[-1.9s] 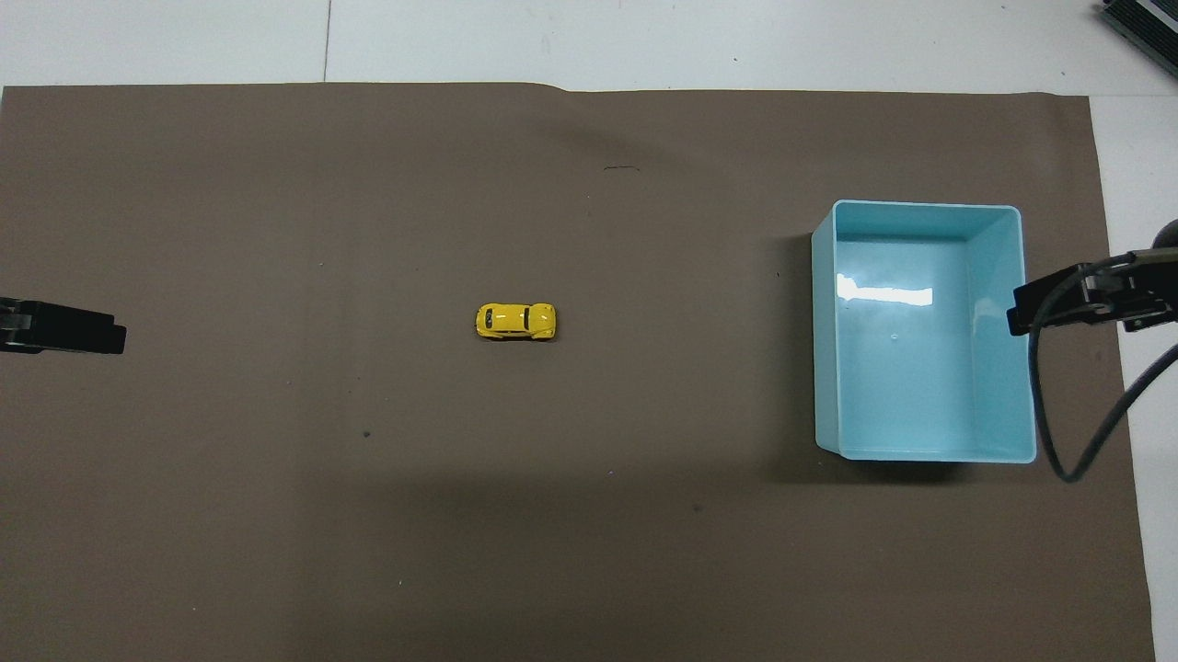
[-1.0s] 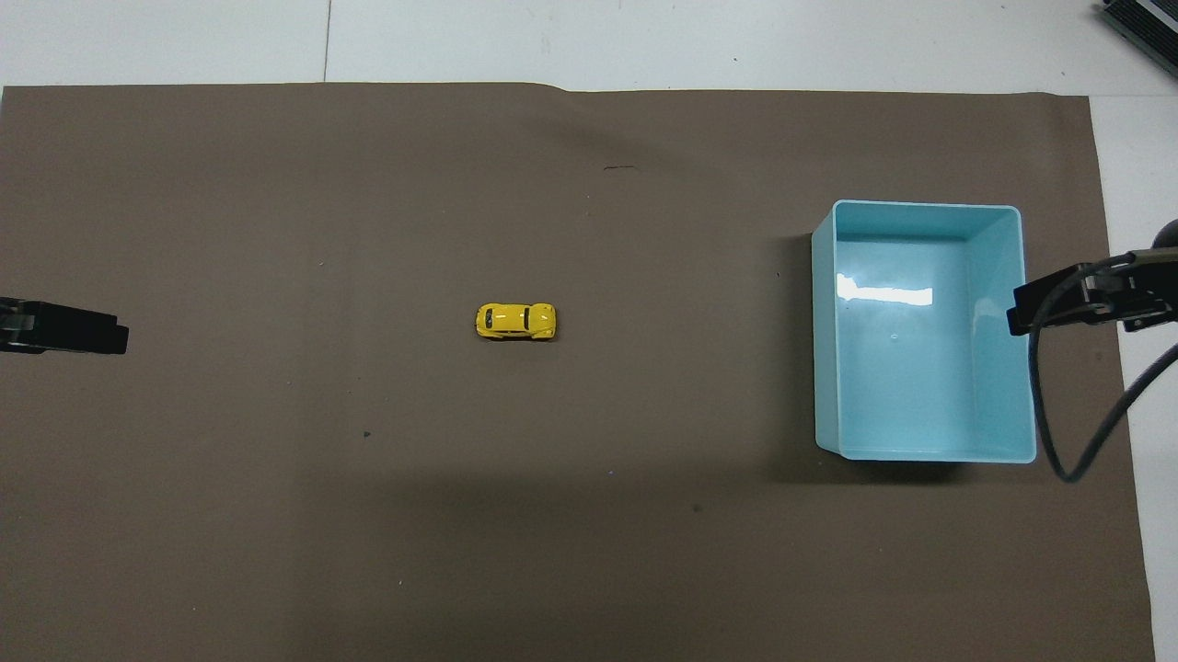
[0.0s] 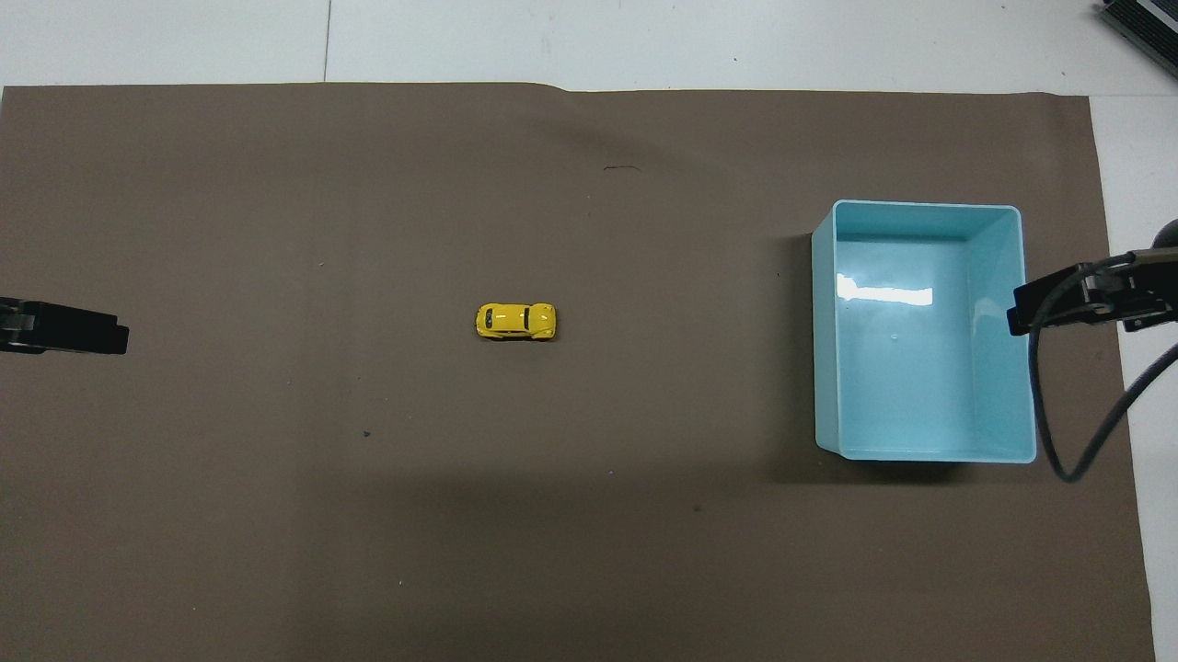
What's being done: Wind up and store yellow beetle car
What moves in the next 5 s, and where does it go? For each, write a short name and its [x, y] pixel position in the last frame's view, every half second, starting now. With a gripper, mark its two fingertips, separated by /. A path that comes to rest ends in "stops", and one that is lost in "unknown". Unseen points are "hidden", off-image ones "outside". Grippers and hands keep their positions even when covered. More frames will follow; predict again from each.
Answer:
robot's left gripper: [112, 338]/outside [112, 338]/outside [112, 338]/outside [112, 338]/outside [112, 338]/outside [113, 338]/outside [114, 338]/[1, 333] [119, 336]/[6, 339] [128, 335]/[17, 349] [160, 320]/[65, 368] [225, 286]/[173, 366]

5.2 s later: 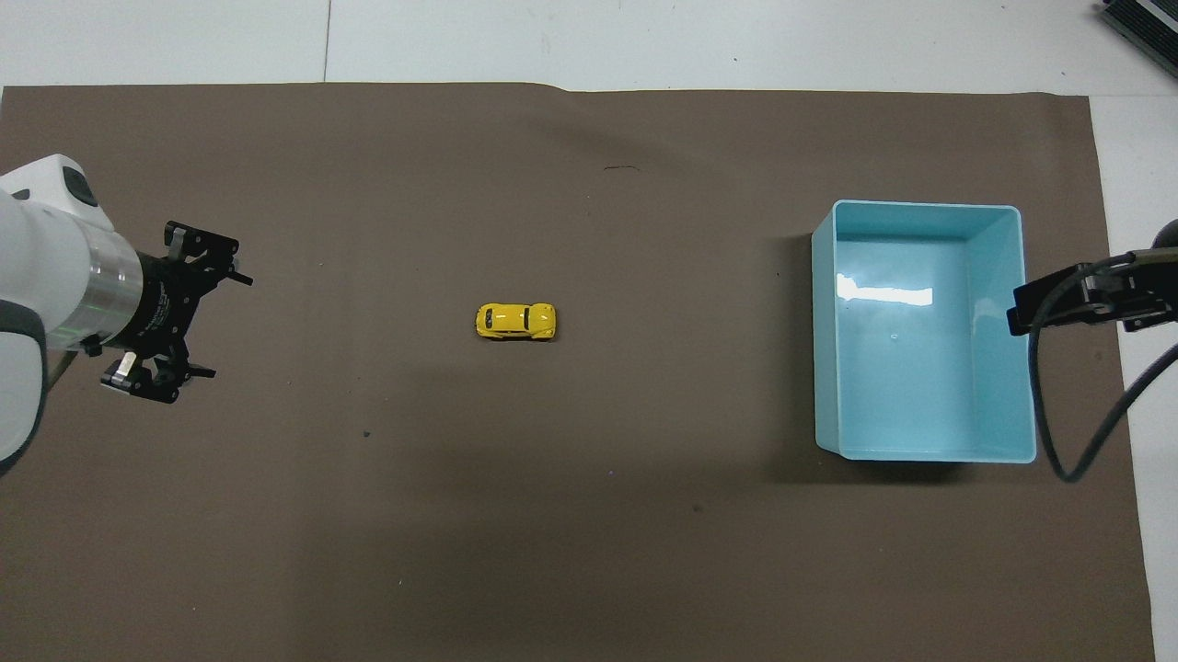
yellow beetle toy car: [515, 322] [515, 322] [515, 322] [515, 322] [515, 322] [515, 322] [517, 322] [516, 322] [491, 320] [436, 315] [393, 311]
robot's left gripper: [238, 280]/[204, 365] [331, 274]/[325, 356] [419, 279]/[424, 353] [480, 282]/[484, 352] [495, 277]/[500, 345] [508, 289]/[514, 352] [513, 303]/[517, 337] [513, 305]/[516, 333] [493, 302]/[496, 331] [425, 297]/[428, 325] [382, 292]/[384, 320]

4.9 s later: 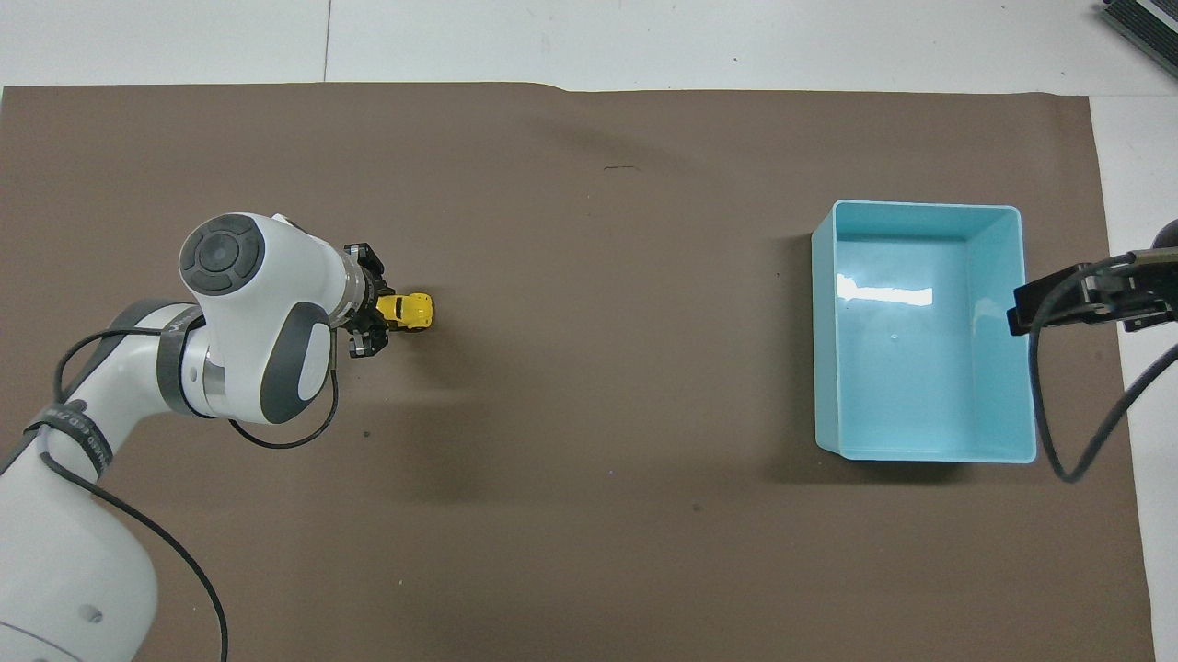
yellow beetle toy car: [394, 311] [389, 311] [509, 310] [761, 305] [773, 303] stops
robot's left gripper: [385, 292]/[387, 321] [380, 290]/[382, 321] [357, 261]/[361, 325] [356, 258]/[360, 323] [354, 258]/[358, 322] [353, 258]/[357, 322] [344, 236]/[346, 303] [335, 195]/[328, 268] [316, 179]/[282, 249] [278, 181]/[219, 238] [255, 211]/[172, 236]
robot's right gripper: [1126, 317]/[1019, 322] [1126, 317]/[1019, 322] [1126, 317]/[1019, 322] [1126, 317]/[1019, 322] [1126, 317]/[1019, 322] [1126, 317]/[1019, 322] [1126, 317]/[1019, 322] [1128, 318]/[1021, 322] [1131, 326]/[1022, 308] [1102, 344]/[998, 298] [1057, 354]/[967, 288]

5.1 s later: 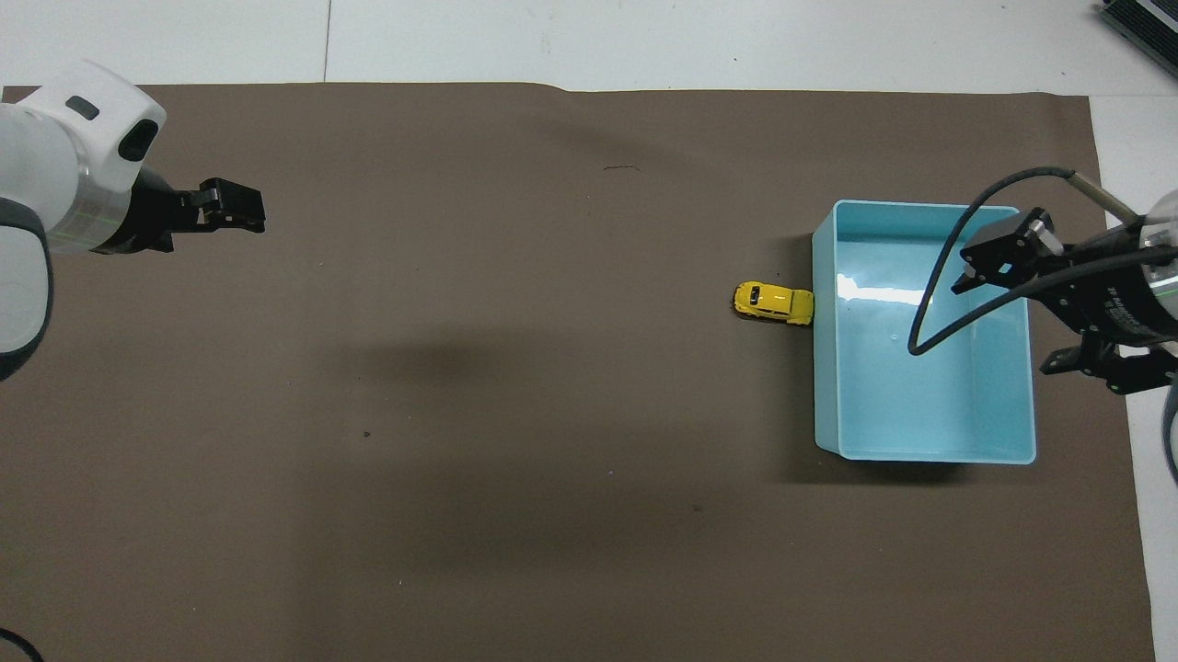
robot's left gripper: [251, 221]/[165, 238] [225, 259]/[129, 266] [188, 296]/[81, 298] [184, 298]/[77, 301] [163, 324]/[51, 326] [130, 320]/[18, 327] [134, 320]/[21, 327] [131, 320]/[17, 327] [111, 319]/outside stops
robot's right gripper: [1048, 359]/[964, 286] [998, 362]/[945, 267] [939, 370]/[908, 272] [879, 366]/[858, 275] [834, 358]/[818, 275] [820, 347]/[808, 270] [809, 330]/[803, 257] [791, 321]/[788, 254] [776, 334]/[774, 270] [775, 337]/[773, 277] [771, 317]/[770, 287]

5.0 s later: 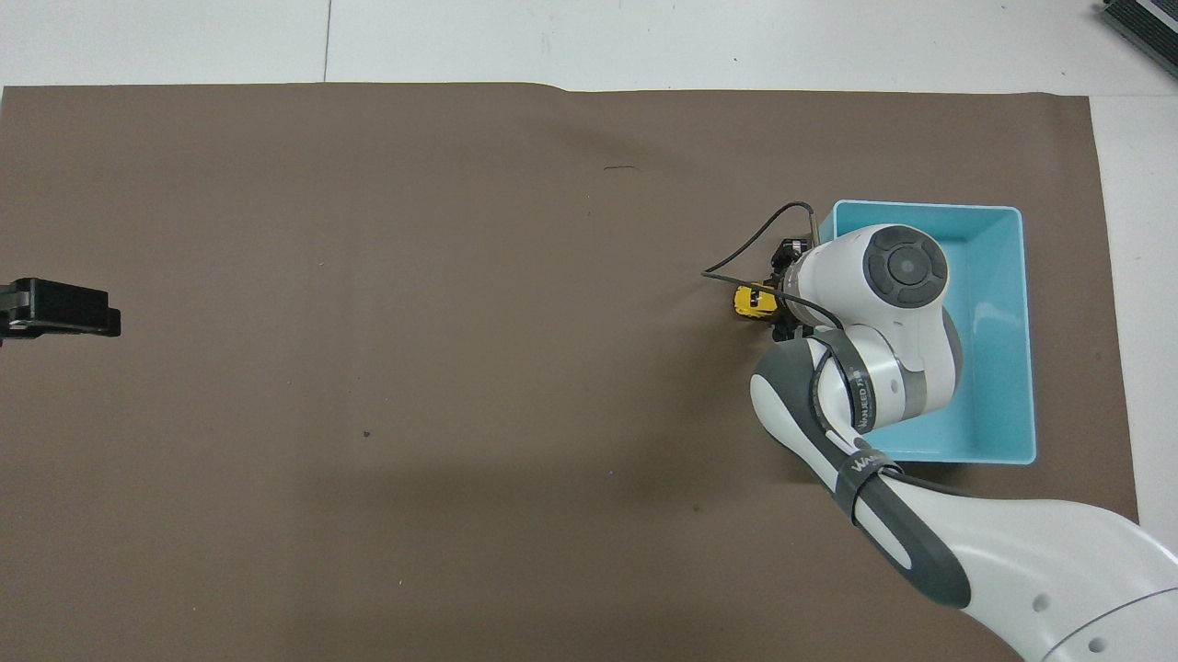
yellow beetle toy car: [773, 303] [767, 298] [764, 293] [779, 303] [804, 328] [861, 331] [942, 338] [968, 346] [951, 330] [926, 330] [902, 344]
robot's right gripper: [771, 317]/[770, 287] [770, 306]/[769, 274] [764, 306]/[761, 271] [784, 316]/[772, 282] [817, 337]/[790, 309] [878, 341]/[840, 327] [963, 342]/[923, 338] [989, 349]/[950, 346] [969, 333]/[933, 332] [943, 334]/[910, 334] [917, 347]/[886, 348]

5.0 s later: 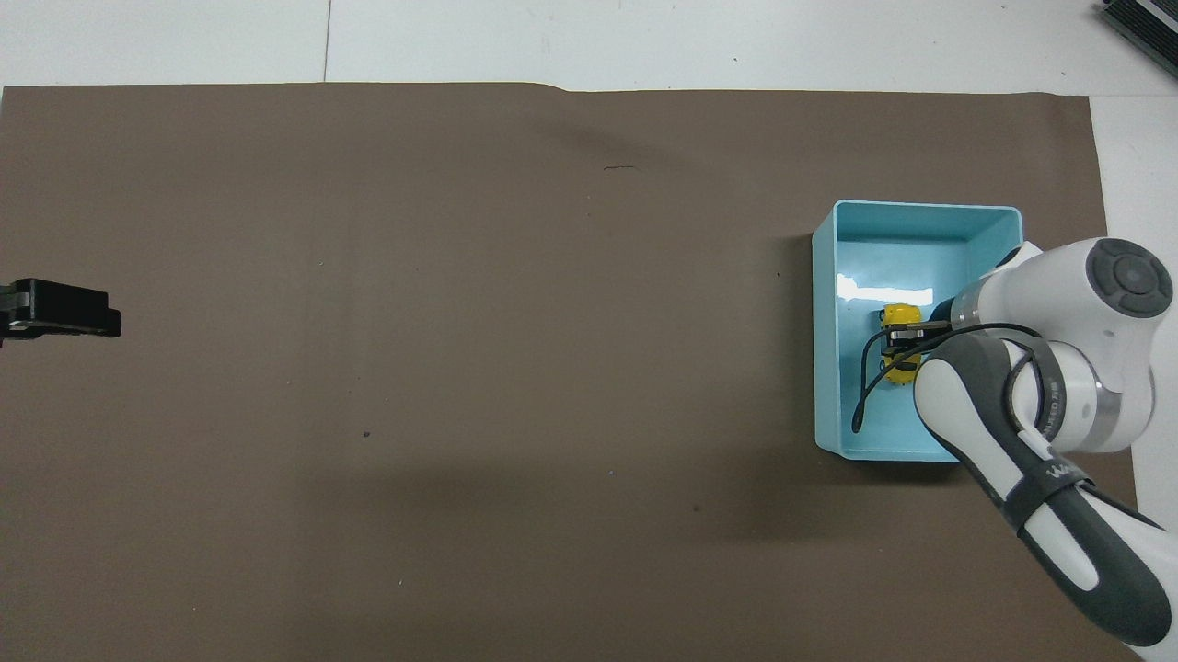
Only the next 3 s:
robot's right gripper: [918, 347]/[887, 348] [919, 349]/[877, 351] [940, 326]/[875, 329] [976, 300]/[905, 304] [982, 305]/[903, 309] [1073, 311]/[978, 314] [1115, 324]/[1013, 326]

